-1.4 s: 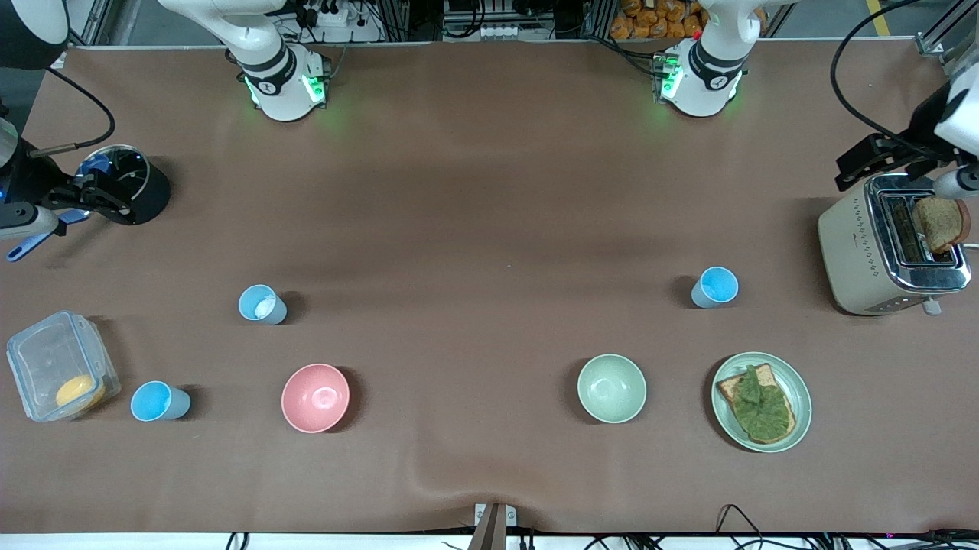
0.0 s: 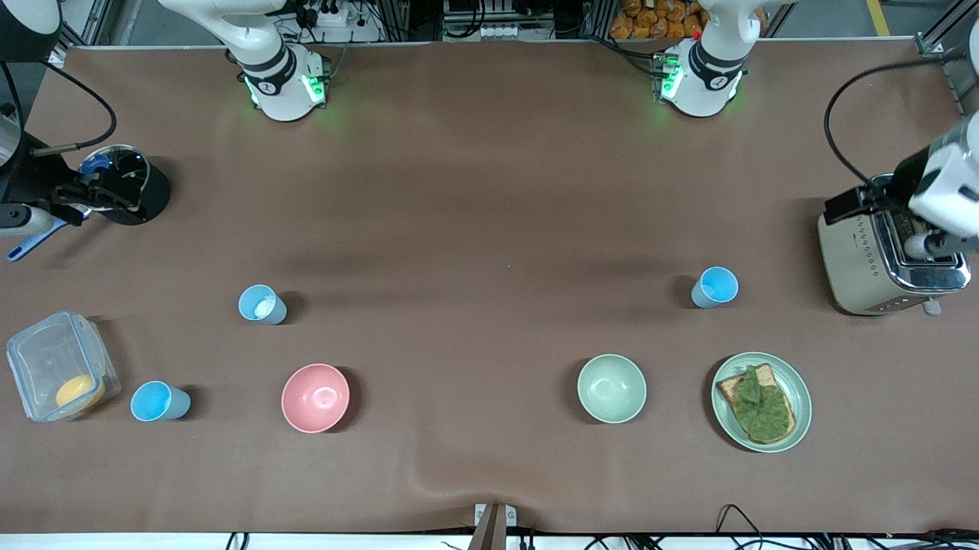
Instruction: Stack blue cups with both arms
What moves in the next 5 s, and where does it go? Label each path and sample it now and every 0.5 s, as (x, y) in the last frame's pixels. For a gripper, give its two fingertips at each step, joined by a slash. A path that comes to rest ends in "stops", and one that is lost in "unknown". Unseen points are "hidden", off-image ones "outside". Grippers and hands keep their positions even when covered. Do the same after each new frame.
pale blue cup: (262, 304) (262, 304) (262, 304) (262, 304) (266, 303) (270, 299) hidden hidden hidden hidden (476, 263)
bright blue cup: (714, 287) (714, 287) (714, 287) (714, 287) (714, 287) (712, 291) (720, 300) (717, 303) (707, 299) (696, 296) (624, 273)
robot's left gripper: (829, 219)/(888, 210) (793, 253)/(843, 244) (743, 261)/(786, 255) (723, 276)/(762, 271) (716, 293)/(755, 288) (711, 302)/(735, 299) (722, 308)/(723, 307) (732, 302)/(733, 302) (717, 299)/(718, 298) (704, 296)/(705, 295) (636, 274)/(637, 274)
robot's right gripper: (86, 220)/(144, 216) (158, 245)/(211, 238) (223, 290)/(268, 285) (252, 300)/(293, 297) (283, 301)/(296, 299) (280, 298)/(282, 298) (340, 283)/(342, 283) (451, 256)/(453, 256) (484, 263)/(486, 263) (477, 258)/(509, 264) (411, 272)/(458, 277)

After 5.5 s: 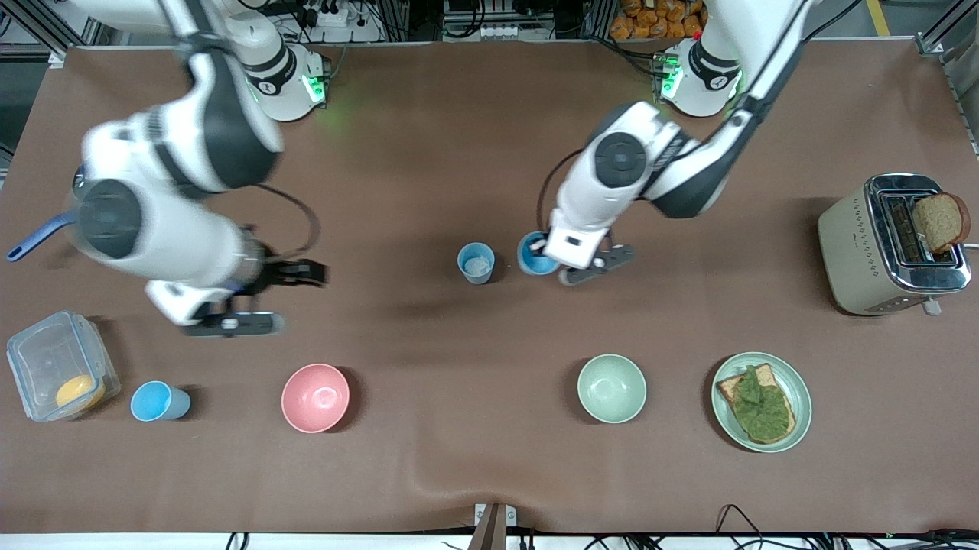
bright blue cup: (538, 254) (476, 258) stops
robot's left gripper: (549, 254)/(550, 253) (491, 254)/(492, 253) (487, 252)/(488, 251) (488, 253)/(490, 252) (479, 269)/(508, 254) (525, 281)/(567, 261) (631, 293)/(680, 275) (727, 253)/(786, 243) (790, 190)/(850, 183) (796, 187)/(858, 185) (827, 185)/(892, 182)
robot's right gripper: (266, 283)/(318, 281) (146, 240)/(202, 235) (137, 254)/(191, 248) (110, 238)/(167, 230) (100, 225)/(158, 220) stops

